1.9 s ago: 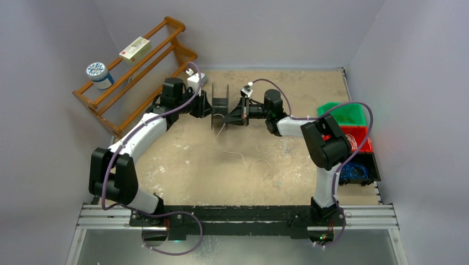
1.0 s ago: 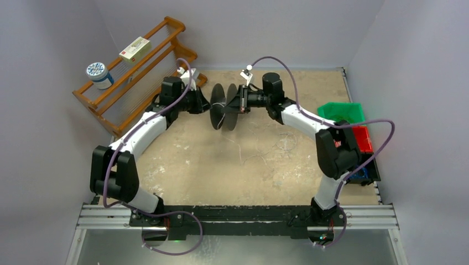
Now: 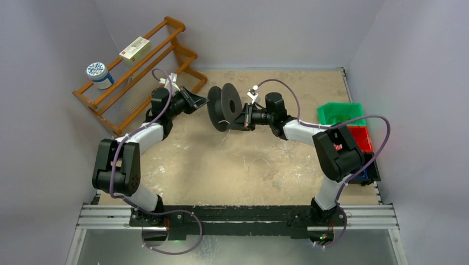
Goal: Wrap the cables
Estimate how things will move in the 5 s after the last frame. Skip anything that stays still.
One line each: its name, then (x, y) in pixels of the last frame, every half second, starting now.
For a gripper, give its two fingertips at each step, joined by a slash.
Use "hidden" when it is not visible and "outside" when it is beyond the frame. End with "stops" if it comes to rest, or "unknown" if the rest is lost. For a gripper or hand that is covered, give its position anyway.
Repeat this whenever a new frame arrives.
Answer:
dark grey spool: (224, 107) (222, 108) (221, 111) (222, 111) (223, 110) (217, 104) (221, 91) (222, 83) (224, 85) stops
thin white cable: (244, 147) (244, 148) (243, 147) (243, 147) (243, 145) (245, 142) (247, 142) (249, 142) (251, 144) stops
robot's left gripper: (208, 100)/(208, 99) (206, 99)/(207, 99) (210, 94)/(211, 94) (210, 96)/(219, 95) (215, 101)/(219, 102) (205, 97)/(206, 97) (208, 88)/(209, 88) (206, 80)/(206, 80) (207, 83)/(207, 83) stops
robot's right gripper: (227, 127)/(227, 127) (227, 125)/(227, 125) (228, 124)/(228, 124) (229, 123)/(229, 123) (229, 122)/(229, 122) (231, 112)/(231, 112) (231, 116)/(231, 116) (233, 114)/(233, 114) (239, 110)/(239, 110) (242, 109)/(242, 109) (244, 108)/(244, 108)

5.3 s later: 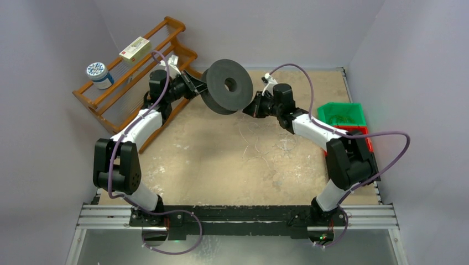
robot's right gripper: (244, 111)/(244, 111) (242, 112)/(242, 112) (239, 118)/(239, 118) (239, 118)/(239, 118) (233, 122)/(233, 122) (232, 122)/(232, 122) (232, 122)/(233, 122) (231, 119)/(234, 118) (238, 112)/(241, 111) stops

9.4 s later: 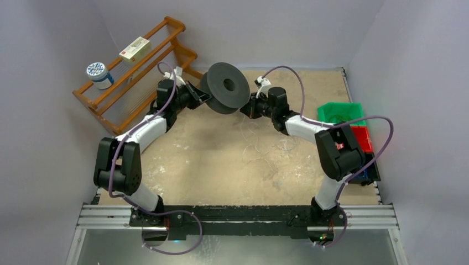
dark grey spool: (224, 89) (220, 93) (217, 97) (216, 95) (213, 86) (218, 85) (223, 87) stops
robot's left gripper: (212, 96)/(212, 96) (211, 99)/(211, 99) (206, 104)/(207, 104) (205, 102)/(205, 102) (201, 94)/(201, 93) (201, 91)/(201, 91) (202, 91)/(202, 90) (210, 95)/(210, 95) stops

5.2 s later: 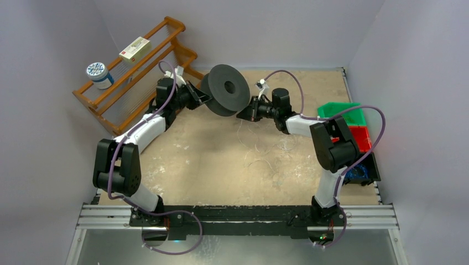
dark grey spool: (225, 90) (226, 91) (226, 92) (226, 93) (226, 93) (226, 94) (226, 96) (225, 96) (220, 99) (212, 99) (212, 100)
robot's left gripper: (212, 98)/(212, 97) (212, 98)/(213, 98) (212, 99)/(213, 99) (212, 99)/(212, 99) (212, 99)/(212, 99) (213, 101)/(213, 101) (213, 102)/(213, 102) (213, 103)/(213, 102) (208, 106)/(208, 106) (201, 103)/(202, 103) (201, 103)/(202, 103)
robot's right gripper: (236, 116)/(236, 116) (237, 117)/(239, 116) (238, 117)/(241, 115) (239, 116)/(241, 114) (240, 114)/(240, 114) (241, 115)/(241, 115) (240, 117)/(240, 117) (239, 117)/(239, 117) (241, 118)/(246, 115) (244, 105)/(250, 99) (228, 114)/(233, 108)

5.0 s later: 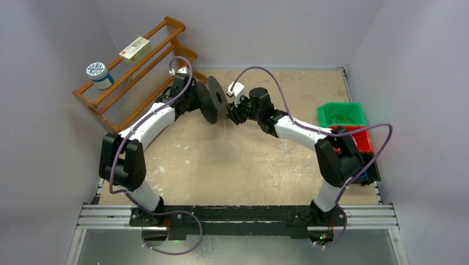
dark grey spool: (212, 100) (211, 98) (213, 96) (216, 96) (217, 96) (219, 98) (222, 103) (225, 110) (226, 113) (227, 114) (229, 116)
robot's left gripper: (201, 103)/(202, 103) (203, 102)/(204, 102) (206, 101)/(207, 100) (211, 98)/(217, 96) (205, 92)/(218, 89) (204, 94)/(218, 93) (200, 89)/(215, 88) (201, 91)/(216, 90) (201, 86)/(217, 86) (207, 82)/(222, 88) (220, 88)/(224, 104)
robot's right gripper: (228, 114)/(233, 108) (219, 111)/(225, 104) (219, 105)/(225, 100) (227, 99)/(227, 99) (230, 99)/(231, 98) (238, 91)/(245, 87) (242, 120)/(246, 113) (235, 142)/(237, 135) (243, 141)/(246, 133) (253, 129)/(256, 120) (252, 130)/(254, 121)

